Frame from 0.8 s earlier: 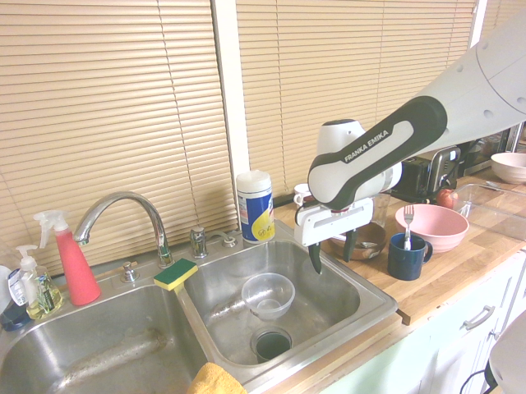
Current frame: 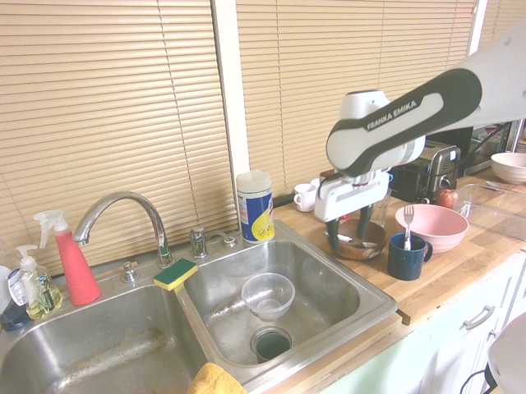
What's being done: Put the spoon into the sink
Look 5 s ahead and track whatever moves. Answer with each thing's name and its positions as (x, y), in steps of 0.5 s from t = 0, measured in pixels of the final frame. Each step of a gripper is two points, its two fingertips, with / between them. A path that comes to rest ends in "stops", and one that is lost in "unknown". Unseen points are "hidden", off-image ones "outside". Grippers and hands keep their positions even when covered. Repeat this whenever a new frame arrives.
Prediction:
metal spoon with white handle: (352, 240) (352, 240) (352, 240) (352, 240) (352, 240) (351, 240) (351, 239) (352, 236) (351, 229) (349, 217) (332, 217)
robot gripper: (334, 250)/(361, 238) (350, 241)/(367, 226) (356, 240)/(365, 224) (354, 243)/(357, 225) (344, 244)/(347, 227) (341, 244)/(344, 229) (338, 244)/(341, 231) (337, 243)/(339, 232) (335, 238)/(337, 228) (332, 225)/(335, 216) (314, 227)/(317, 218)

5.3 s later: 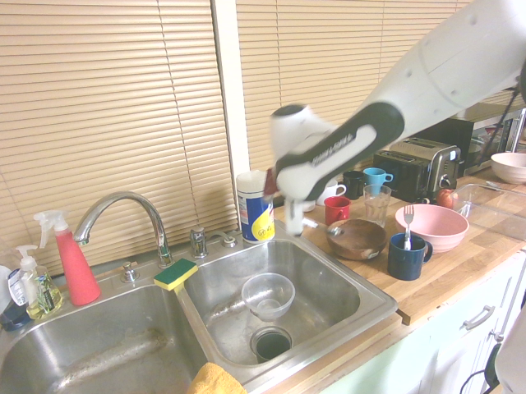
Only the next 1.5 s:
metal spoon with white handle: (316, 225) (291, 274) (284, 285) (291, 285)
robot gripper: (297, 236)/(300, 227) (271, 286)/(274, 277) (267, 295)/(268, 286) (276, 295)/(277, 286)

